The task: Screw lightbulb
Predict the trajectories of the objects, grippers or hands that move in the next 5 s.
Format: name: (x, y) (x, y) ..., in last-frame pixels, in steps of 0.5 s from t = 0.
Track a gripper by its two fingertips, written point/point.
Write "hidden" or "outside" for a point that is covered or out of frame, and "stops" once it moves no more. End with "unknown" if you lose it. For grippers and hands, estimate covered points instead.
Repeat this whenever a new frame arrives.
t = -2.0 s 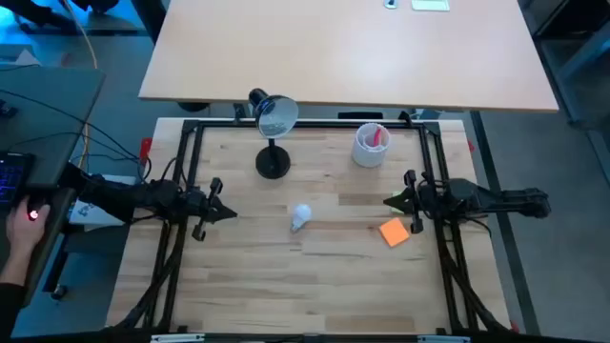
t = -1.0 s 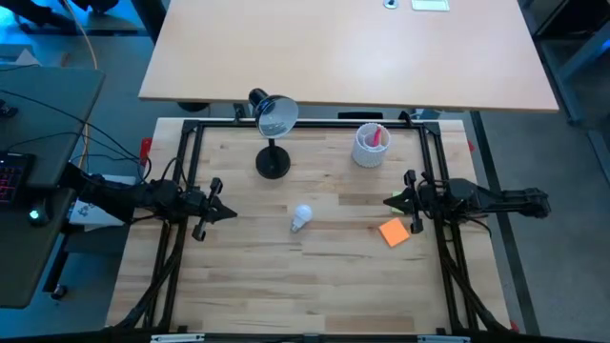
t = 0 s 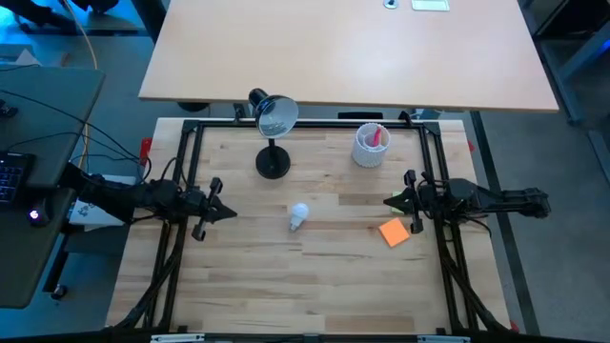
robot's left gripper: (237, 215)/(237, 215) (243, 203)/(243, 203) (256, 203)/(256, 204) (277, 206)/(281, 217) (289, 228)/(297, 239) (275, 245)/(285, 252) (284, 231)/(297, 241) (286, 219)/(299, 228) (286, 218)/(297, 225) (290, 220)/(295, 224) (296, 209)/(299, 215)

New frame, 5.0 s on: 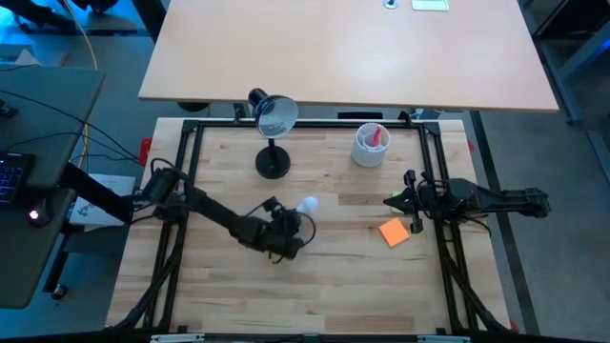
white light bulb: (306, 207) (342, 221) (339, 234) (336, 247) (334, 252) (336, 245) (335, 245) (333, 253) stops
robot's left gripper: (296, 209)/(299, 215) (334, 223)/(335, 229) (335, 237)/(334, 244) (330, 246)/(329, 255) (329, 250)/(327, 258) (331, 241)/(330, 249) (329, 242)/(328, 250) (327, 251)/(325, 259) stops
robot's right gripper: (383, 202)/(383, 202) (383, 202)/(383, 202) (383, 202)/(383, 202) (383, 202)/(383, 202) (407, 170)/(407, 170) (392, 196)/(392, 196) (365, 216)/(364, 209) (361, 260)/(348, 236) (346, 265)/(335, 246) (334, 263)/(325, 246) (333, 265)/(326, 249)

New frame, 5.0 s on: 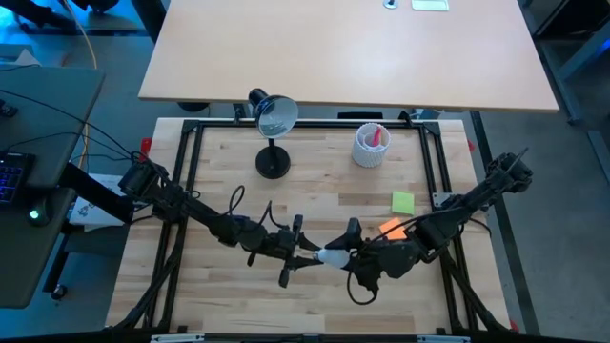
white light bulb: (333, 257) (338, 245) (344, 233) (347, 226) (346, 227) (343, 209) (339, 177) (336, 172) (335, 177) stops
black desk lamp: (274, 131) (274, 131) (274, 131) (274, 131) (274, 131) (274, 131) (278, 130) (280, 130) (280, 127) (279, 123) (278, 120)
robot's left gripper: (326, 253)/(325, 261) (324, 244)/(323, 260) (295, 222)/(298, 235) (260, 181)/(269, 186) (267, 151)/(278, 156) (264, 139)/(278, 146) (278, 136)/(289, 146) (286, 146)/(295, 157) (281, 148)/(289, 158) (279, 134)/(289, 146) (268, 143)/(278, 154)
robot's right gripper: (333, 265)/(326, 249) (341, 266)/(336, 248) (355, 243)/(354, 222) (342, 233)/(344, 213) (343, 237)/(344, 217) (338, 220)/(342, 200) (331, 186)/(336, 168) (330, 174)/(336, 158) (330, 184)/(334, 167) (330, 185)/(334, 168) (330, 189)/(333, 172)

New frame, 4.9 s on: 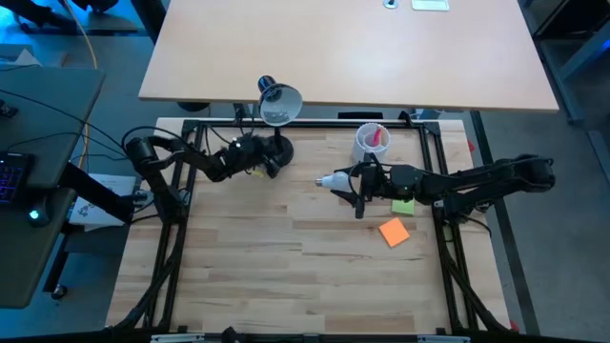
white light bulb: (335, 182) (335, 180) (332, 177) (327, 172) (309, 166) (303, 153) (299, 154) (303, 156) (305, 157) (307, 161) (315, 169)
black desk lamp: (278, 120) (278, 120) (280, 127) (285, 138) (287, 147) (287, 147) (287, 147) (287, 143) (287, 141) (286, 152) (284, 165)
robot's left gripper: (275, 142)/(284, 154) (274, 119)/(285, 131) (285, 124)/(294, 136) (288, 144)/(296, 155) (277, 159)/(285, 171) (255, 149)/(265, 161) (270, 139)/(276, 152) (281, 142)/(287, 154) (287, 137)/(294, 148) (298, 153)/(303, 164) (294, 165)/(301, 176)
robot's right gripper: (330, 189)/(333, 172) (330, 187)/(333, 170) (330, 188)/(333, 171) (325, 185)/(330, 167) (302, 173)/(310, 155) (294, 149)/(305, 133) (295, 157)/(304, 140) (299, 164)/(307, 146) (299, 166)/(306, 148) (309, 168)/(314, 150) (314, 178)/(318, 160)

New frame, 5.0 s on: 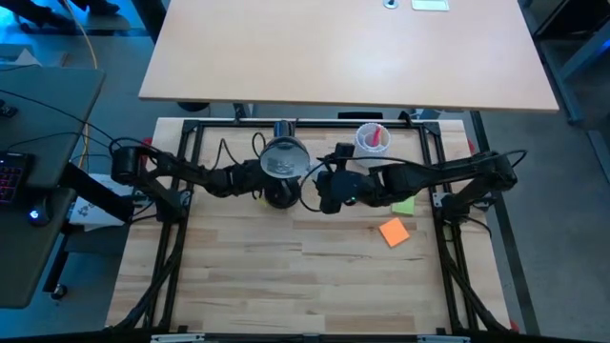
white light bulb: (315, 169) (334, 173) (347, 177) stops
black desk lamp: (284, 165) (285, 165) (285, 166) (284, 164) (282, 163) (278, 167) (270, 180) (265, 170) (274, 172) (274, 172) (275, 165)
robot's left gripper: (294, 165)/(301, 176) (289, 165)/(296, 177) (281, 162)/(287, 174) (282, 167)/(286, 179) (272, 173)/(276, 185) (264, 185)/(271, 195) (258, 189)/(263, 201) (276, 178)/(279, 191) (282, 173)/(284, 186) (283, 169)/(285, 178) (283, 163)/(284, 166)
robot's right gripper: (314, 178)/(318, 160) (336, 185)/(339, 167) (341, 184)/(346, 166) stops

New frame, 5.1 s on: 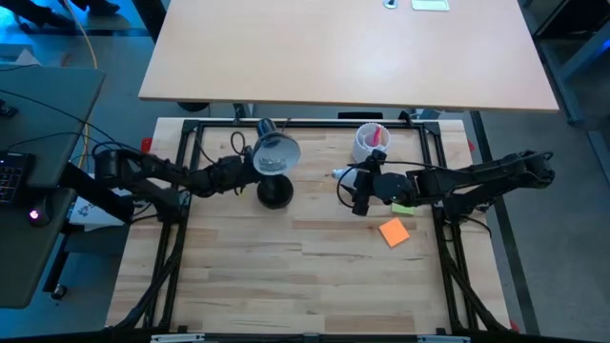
white light bulb: (349, 177) (349, 177) (349, 177) (329, 176) (310, 174) (291, 168) (283, 158) (283, 153) stops
robot's left gripper: (282, 162)/(284, 165) (268, 161)/(271, 162) (270, 167)/(277, 175) (255, 169)/(264, 183) (240, 155)/(249, 167) (236, 137)/(245, 145) (246, 139)/(251, 148) (248, 147)/(251, 157) (235, 125)/(241, 130) (251, 124)/(253, 128) (255, 129)/(257, 132)
robot's right gripper: (341, 184)/(346, 166) (341, 184)/(346, 166) (340, 184)/(346, 166) (340, 184)/(346, 167) (315, 195)/(319, 174) (283, 175)/(291, 155) (276, 162)/(285, 143) (273, 158)/(282, 139) stops

